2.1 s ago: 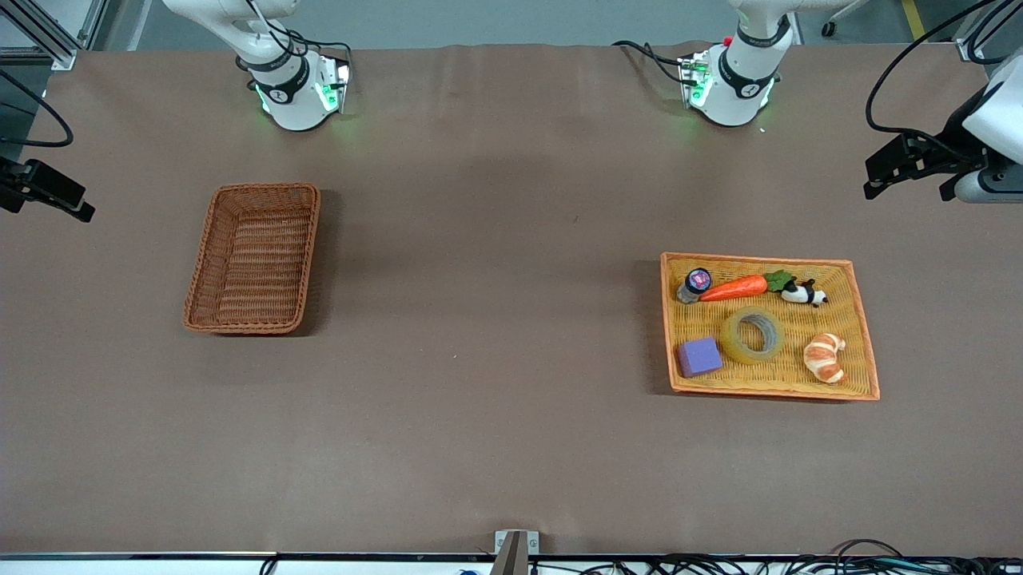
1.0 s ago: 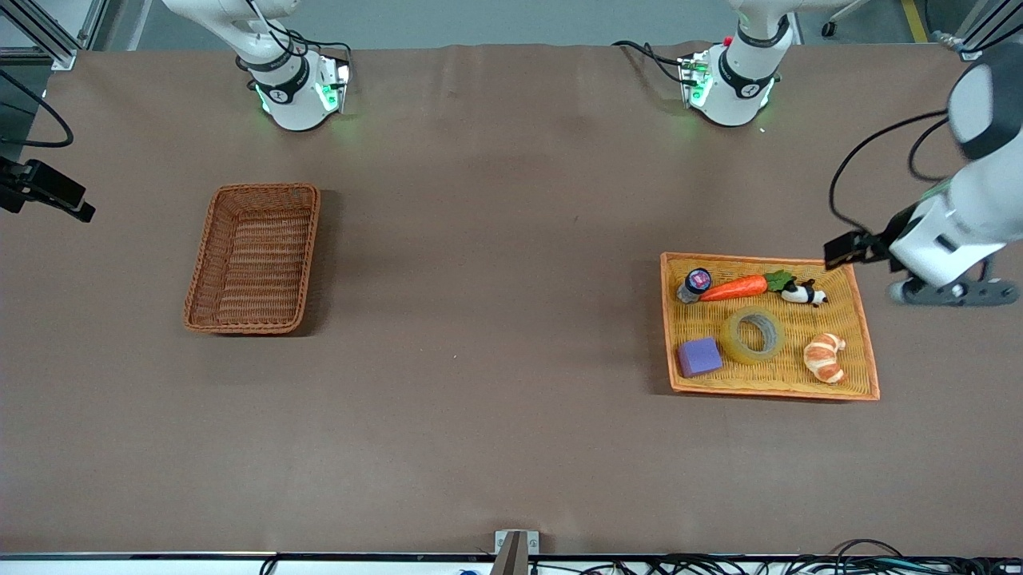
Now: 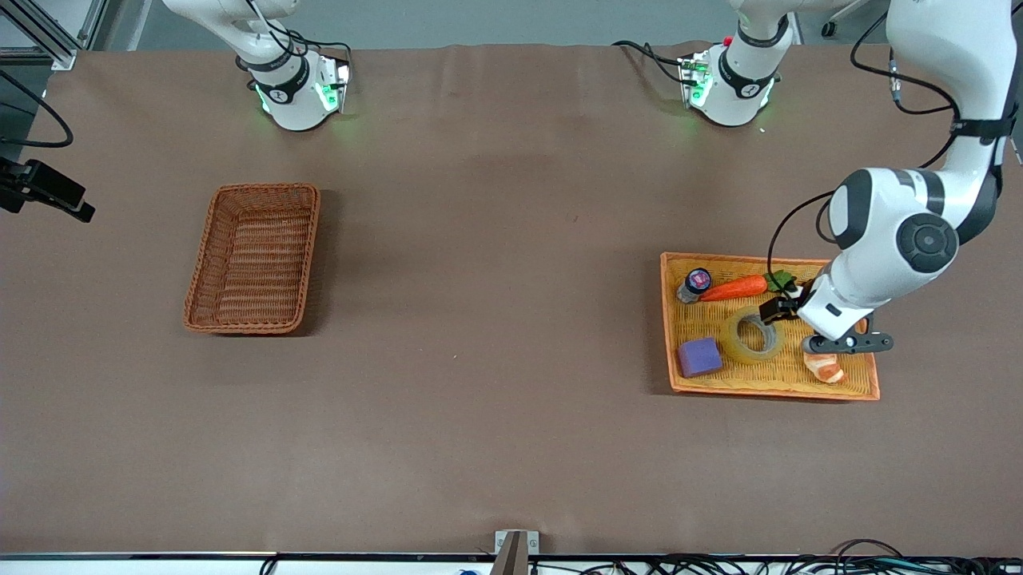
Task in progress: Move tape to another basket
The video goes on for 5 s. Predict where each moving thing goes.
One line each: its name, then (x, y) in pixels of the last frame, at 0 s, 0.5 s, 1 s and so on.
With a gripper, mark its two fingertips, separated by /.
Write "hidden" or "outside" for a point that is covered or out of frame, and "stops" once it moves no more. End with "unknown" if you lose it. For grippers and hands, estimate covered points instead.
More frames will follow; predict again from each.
yellow tape roll: (751, 335) (751, 335) (751, 335) (744, 342) (716, 339) (584, 321) (487, 301) (459, 291) stops
robot's left gripper: (768, 320)/(815, 318) (752, 328)/(795, 326) (755, 330)/(785, 328) (770, 342)/(780, 342) (743, 339)/(754, 339) (601, 318)/(611, 316) (500, 296)/(509, 295) (468, 290)/(489, 288) (555, 332)/(606, 323) (741, 315)/(807, 311) (830, 260)/(899, 257)
robot's right gripper: (23, 207)/(88, 215) (23, 207)/(88, 215) (23, 207)/(88, 215) (23, 207)/(88, 215) (23, 207)/(88, 215) (23, 207)/(87, 215) (23, 207)/(87, 215) (23, 207)/(87, 215) (101, 219)/(162, 218) (284, 271)/(337, 263) (389, 294)/(434, 285)

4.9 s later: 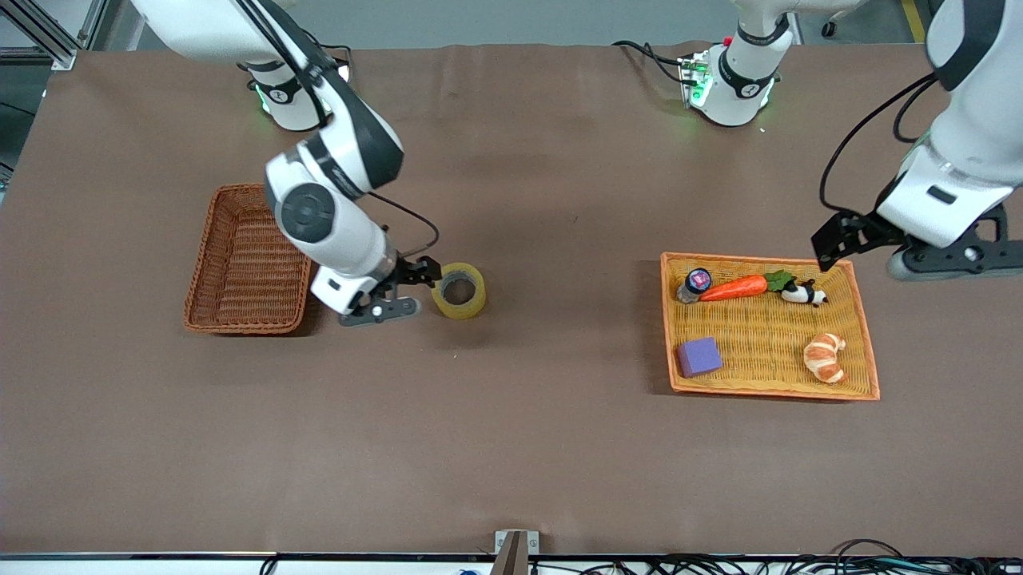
yellow tape roll: (459, 291) (459, 291) (459, 291) (459, 291) (418, 293) (318, 282) (251, 260) (270, 253) stops
robot's left gripper: (824, 266)/(893, 263) (846, 235)/(914, 234) (834, 232)/(901, 232) (833, 232)/(900, 232) (830, 231)/(897, 231) (829, 229)/(896, 229) (828, 229)/(895, 229) (828, 229)/(895, 230) (829, 229)/(897, 229) (834, 228)/(904, 229) (836, 226)/(905, 227)
robot's right gripper: (384, 292)/(430, 283) (420, 293)/(461, 284) (421, 297)/(461, 289) (431, 297)/(447, 295) (407, 298)/(417, 298) (273, 287)/(284, 286) (220, 267)/(231, 265) (243, 260)/(253, 258) (242, 262)/(252, 260) (206, 267)/(245, 258) (83, 244)/(144, 242)

